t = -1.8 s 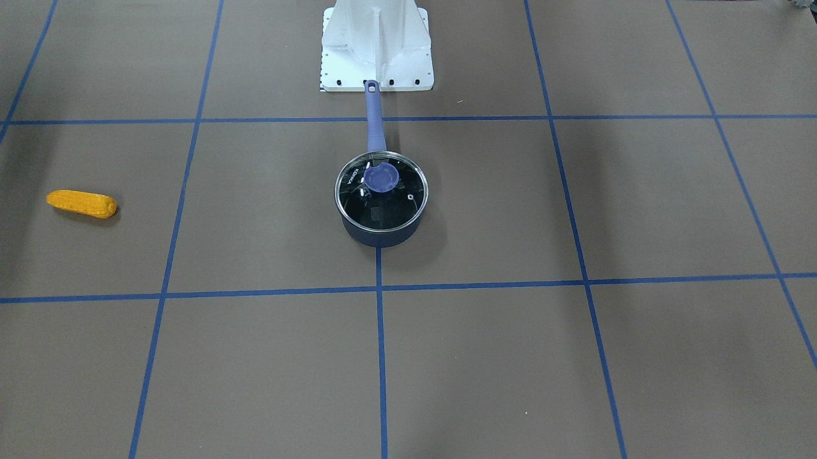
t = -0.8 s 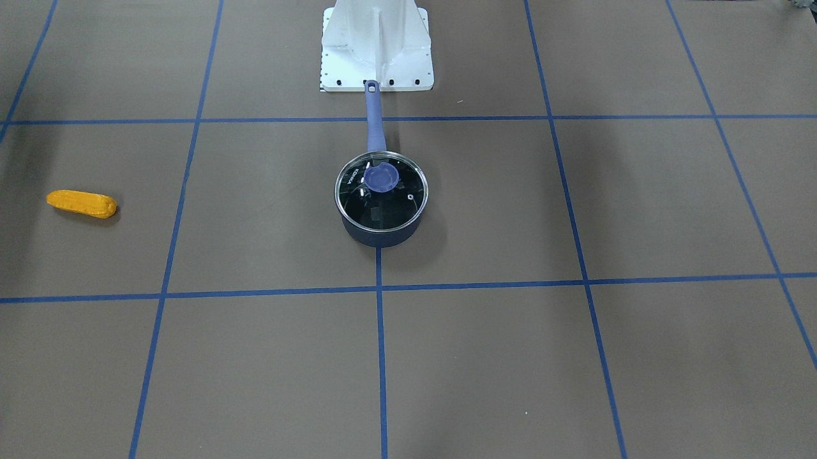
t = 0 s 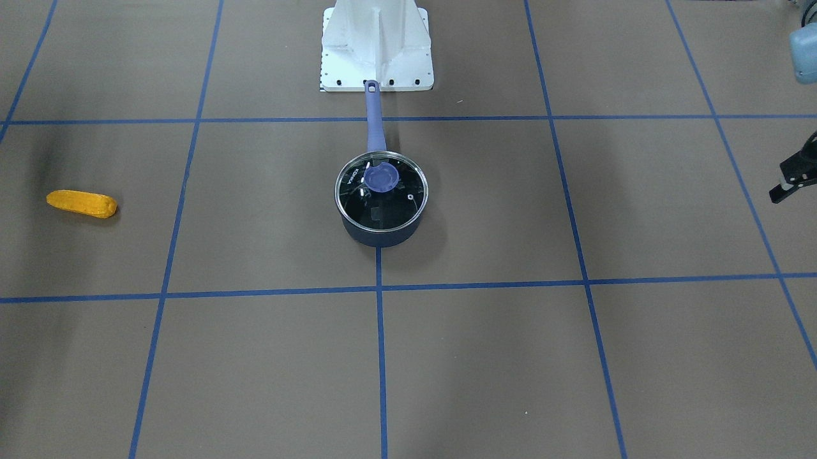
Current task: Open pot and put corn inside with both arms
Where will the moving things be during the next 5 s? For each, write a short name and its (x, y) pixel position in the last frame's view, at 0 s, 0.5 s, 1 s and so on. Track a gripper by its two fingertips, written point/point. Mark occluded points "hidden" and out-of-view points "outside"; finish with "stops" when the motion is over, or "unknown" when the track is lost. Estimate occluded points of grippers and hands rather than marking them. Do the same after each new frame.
robot's left gripper: outside/(778, 199) (737, 216)/(684, 206) (655, 211)/(602, 207) (579, 194)/(526, 196) (516, 180)/(464, 185) (465, 179)/(412, 186) (441, 177)/(389, 184) (431, 174)/(379, 182) stops
robot's right gripper: outside (19, 202)/outside (48, 196)/outside (93, 190)/(46, 215) (103, 191)/(57, 215) (103, 194)/(57, 217) (109, 191)/(65, 214) (114, 189)/(71, 211) (113, 189)/(71, 213) (111, 194)/(82, 211) (103, 197)/(84, 208)

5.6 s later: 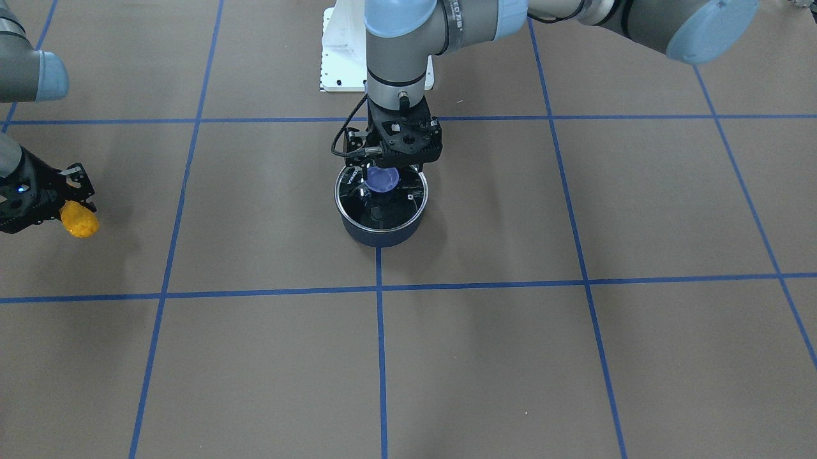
yellow corn cob: (75, 215) (71, 219) (66, 220) (61, 222) (60, 222) (59, 222) (108, 220) (171, 217) (234, 214) (282, 200) (330, 186)
glass lid with blue knob: (380, 190) (380, 190) (380, 190) (380, 190) (379, 188) (378, 187) (423, 190) (483, 196) (542, 202) (581, 209) (621, 216)
robot's left gripper: (418, 170)/(368, 177) (407, 168)/(359, 174) (406, 173)/(359, 179) (402, 181)/(358, 186) (395, 180)/(361, 184) (398, 171)/(364, 174) (446, 164)/(412, 164) (503, 175)/(468, 172) (564, 193)/(530, 188) (623, 200)/(590, 193) (651, 219)/(621, 210)
robot's right gripper: (95, 209)/(74, 221) (90, 214)/(69, 226) (87, 215)/(65, 227) (84, 215)/(63, 227) (82, 215)/(60, 228) (83, 216)/(61, 228) (110, 220)/(86, 232) (185, 217)/(161, 227) (256, 205)/(232, 213) (319, 189)/(295, 193) (354, 176)/(331, 180)

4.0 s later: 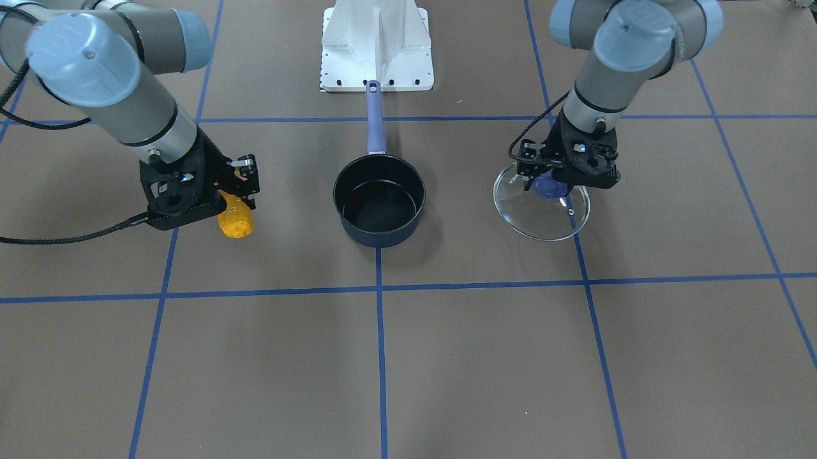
yellow corn cob: (234, 214) (282, 200) (329, 186) (354, 180) (358, 180) (361, 183) (366, 195) (372, 203) (377, 199) (381, 206) (384, 211)
glass lid with blue knob: (541, 201) (581, 209) (621, 216) (641, 219) stops
robot's left gripper: (563, 193)/(529, 188) (622, 200)/(589, 193) (651, 219)/(620, 210) (665, 215)/(636, 205) (668, 216)/(639, 206) (670, 215)/(637, 205) (682, 212)/(641, 197) (688, 207)/(647, 192) (689, 207)/(648, 191) (691, 207)/(650, 192) (700, 207)/(659, 191)
robot's right gripper: (255, 205)/(231, 213) (318, 189)/(294, 194) (353, 176)/(330, 180) (372, 176)/(349, 179) (374, 175)/(351, 179) (374, 179)/(351, 182) (378, 188)/(356, 191) (384, 199)/(362, 202) (387, 193)/(366, 196) (396, 194)/(358, 200) (371, 221)/(319, 231)

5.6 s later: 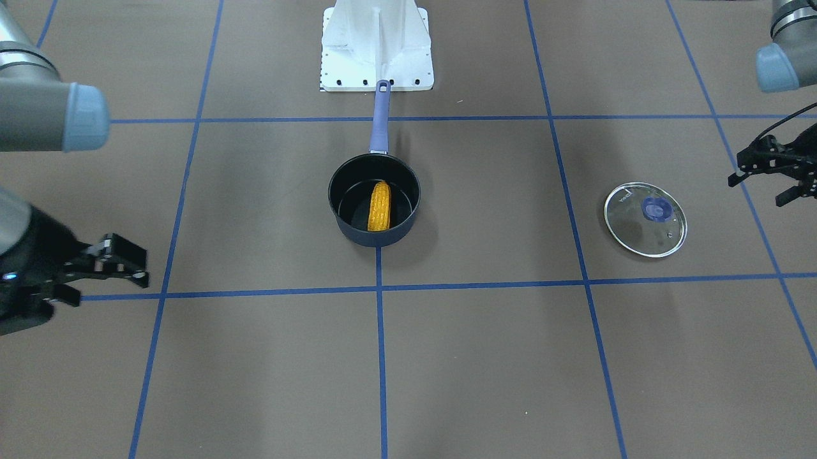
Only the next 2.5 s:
robot's left gripper: (775, 202)/(731, 184) outside/(771, 173) outside/(789, 165) outside/(797, 156) stops
robot's right gripper: (148, 282)/(86, 300) outside outside outside outside outside

